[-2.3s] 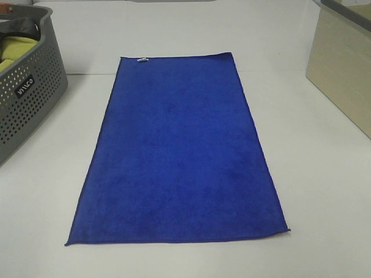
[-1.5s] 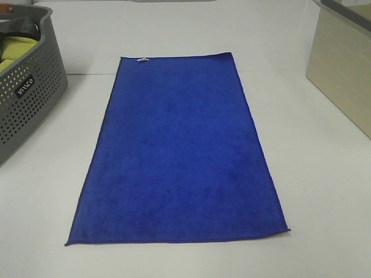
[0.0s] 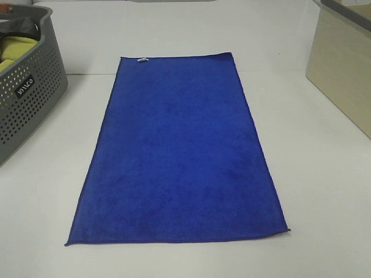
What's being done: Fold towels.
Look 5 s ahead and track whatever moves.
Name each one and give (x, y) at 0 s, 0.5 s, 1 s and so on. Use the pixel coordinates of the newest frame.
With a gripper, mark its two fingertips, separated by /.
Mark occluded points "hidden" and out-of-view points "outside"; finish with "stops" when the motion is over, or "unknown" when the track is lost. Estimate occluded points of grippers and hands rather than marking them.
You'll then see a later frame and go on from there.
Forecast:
left gripper: outside outside outside outside outside outside (42, 157)/(15, 173) (69, 181)/(40, 197) (85, 194)/(58, 209) (105, 195)/(80, 209) (116, 200)/(101, 207)
right gripper: outside outside outside outside outside outside (334, 161)/(370, 177) (296, 174)/(335, 191) (271, 186)/(306, 203) (254, 191)/(286, 206) (248, 197)/(266, 205)

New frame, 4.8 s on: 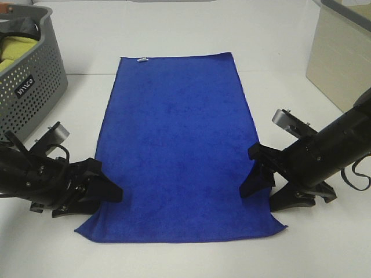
blue towel: (179, 158) (179, 158) (178, 164) (176, 186) (176, 164) (175, 124) (173, 103) (175, 96) (175, 104) stops
left gripper: (122, 196)/(99, 207) (107, 205)/(104, 208) (94, 210)/(91, 213) (76, 251)/(73, 255) (89, 185)/(86, 188) (110, 98)/(107, 100) (118, 54)/(116, 57) (124, 49)/(122, 51) (128, 47)/(122, 56) (132, 71)/(111, 78) (132, 89)/(105, 95)
right gripper: (241, 193)/(271, 206) (257, 203)/(260, 205) (265, 214)/(269, 216) (281, 257)/(284, 259) (268, 197)/(271, 199) (244, 102)/(247, 103) (239, 69)/(242, 71) (239, 65)/(243, 67) (229, 67)/(251, 75) (226, 75)/(254, 87) (229, 85)/(257, 97)

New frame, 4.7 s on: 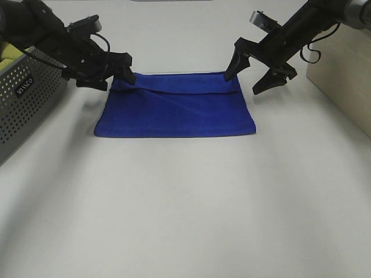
blue towel: (175, 107) (175, 107) (175, 107) (175, 107) (177, 106) (177, 111) (176, 130) (177, 123) (174, 111) stops
left gripper: (134, 82)/(107, 87) (131, 93)/(104, 99) (128, 103)/(101, 111) (125, 113)/(100, 122) (123, 119)/(112, 122) (121, 128)/(118, 128) (108, 148)/(104, 148) (110, 123)/(106, 123) (119, 97)/(116, 98) (127, 93)/(112, 98) (133, 93)/(102, 103)
right gripper: (225, 79)/(254, 92) (230, 87)/(259, 100) (235, 96)/(264, 107) (238, 105)/(268, 115) (238, 117)/(251, 120) (239, 127)/(242, 126) (251, 147)/(254, 147) (249, 127)/(253, 126) (241, 105)/(245, 105) (233, 101)/(247, 106) (227, 99)/(254, 110)

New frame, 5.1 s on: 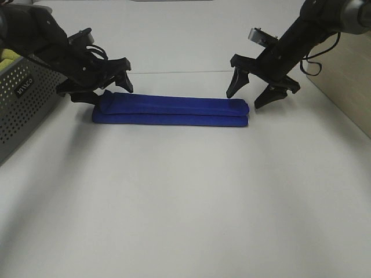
blue towel: (170, 110) (167, 110) (167, 110) (164, 110) (162, 109) (143, 99) (161, 98) (182, 98) (195, 104) stops
left gripper: (132, 91)/(100, 101) (120, 90)/(86, 100) (121, 101)/(89, 112) (115, 103)/(97, 109) (109, 105)/(104, 106) (95, 71)/(91, 72) (141, 67)/(138, 68) (191, 64)/(186, 67) (213, 48)/(187, 64) (166, 5)/(141, 23) (146, 7)/(123, 24)
right gripper: (228, 96)/(256, 107) (233, 94)/(262, 103) (234, 94)/(263, 103) (234, 94)/(263, 103) (234, 94)/(263, 103) (234, 98)/(264, 107) (232, 97)/(261, 107) (230, 96)/(259, 107) (226, 91)/(254, 103) (194, 66)/(220, 83) (166, 80)/(195, 90)

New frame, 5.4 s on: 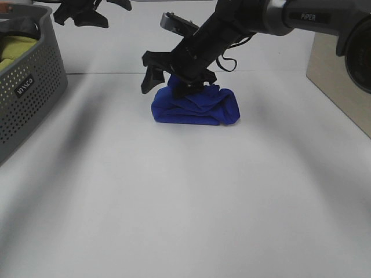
left gripper: (130, 8)/(108, 25) (130, 8)/(107, 25) (130, 8)/(107, 25) (130, 9)/(107, 25) (121, 23)/(95, 34) (90, 11)/(58, 16) outside outside outside outside outside
right gripper: (144, 92)/(176, 96) (171, 95)/(202, 98) (198, 99)/(229, 101) (224, 103)/(254, 103) (229, 92)/(262, 93) (238, 77)/(276, 79) (281, 97)/(326, 97) (342, 171)/(363, 176) outside outside outside

